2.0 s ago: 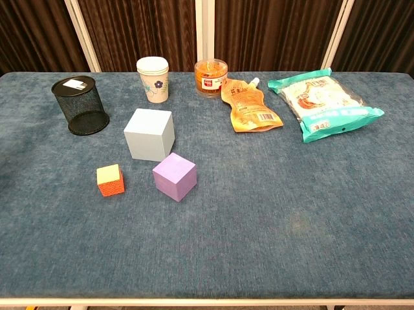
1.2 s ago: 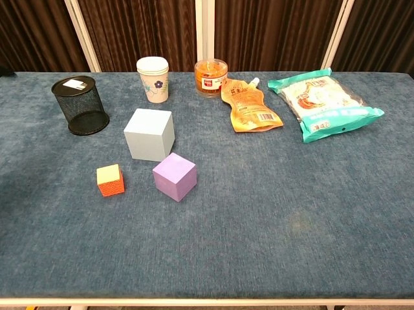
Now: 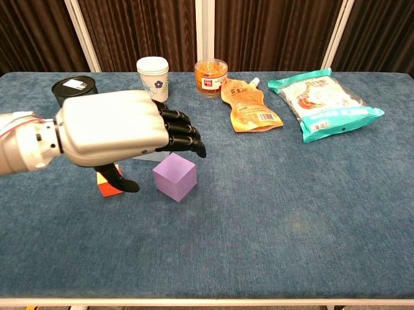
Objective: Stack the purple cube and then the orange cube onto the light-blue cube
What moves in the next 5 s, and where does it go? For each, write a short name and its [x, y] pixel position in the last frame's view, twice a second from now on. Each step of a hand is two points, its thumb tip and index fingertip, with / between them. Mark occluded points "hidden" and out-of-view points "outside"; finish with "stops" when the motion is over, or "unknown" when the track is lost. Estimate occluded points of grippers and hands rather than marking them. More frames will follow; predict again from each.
purple cube: [175, 176] [175, 176] [175, 176] [174, 176] [172, 175] [169, 157] [143, 93] [133, 101] [140, 100] [147, 105] [146, 109]
five-fingered robot hand: [138, 189]/[204, 156] [156, 186]/[208, 164] [159, 187]/[200, 169] [160, 182]/[199, 162] [153, 179]/[189, 162] [149, 162]/[186, 142] [124, 99]/[159, 76] [116, 105]/[148, 83] [124, 106]/[151, 81] [131, 112]/[155, 85] [131, 117]/[152, 89]

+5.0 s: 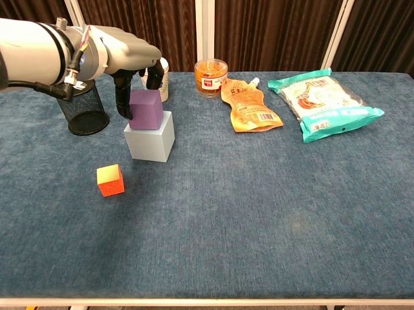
purple cube: [146, 109] [153, 102] [150, 108] stops
five-fingered robot hand: [131, 117]/[152, 89] [138, 110]/[160, 81] [136, 116]/[159, 89] [132, 119]/[163, 90] [93, 113]/[131, 72] [13, 135]/[39, 105] [47, 163]/[72, 133] [63, 194]/[91, 165] [82, 191]/[114, 162] [83, 190]/[111, 158] [91, 190]/[112, 160]

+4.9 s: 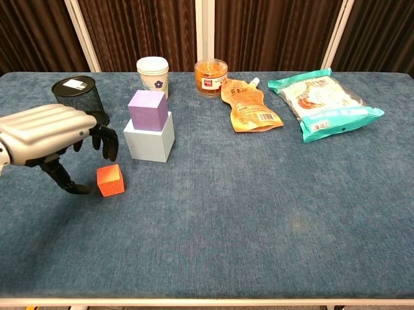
orange cube: [111, 180] [111, 180] [111, 180] [110, 180] [109, 180] [109, 180] [109, 181] [94, 163] [46, 106] [69, 63] [107, 73]
five-fingered robot hand: [90, 191]/[113, 160] [93, 189]/[111, 158] [96, 194]/[113, 165] [101, 191]/[115, 160] [98, 190]/[114, 160] [103, 193]/[117, 163] [105, 193]/[113, 165] [90, 176]/[97, 147] [42, 117]/[49, 87] [64, 73]/[73, 44] [100, 82]/[114, 55]

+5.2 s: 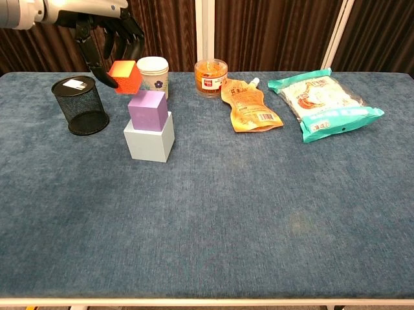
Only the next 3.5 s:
orange cube: [125, 77] [135, 83] [140, 86] [147, 90] [148, 90] [141, 86] stops
five-fingered robot hand: [117, 86]/[133, 60] [126, 91]/[144, 68] [131, 93]/[149, 71] [138, 97]/[157, 75] [139, 97]/[157, 76] [132, 93]/[150, 73] [132, 100]/[156, 81] [112, 90]/[157, 54]

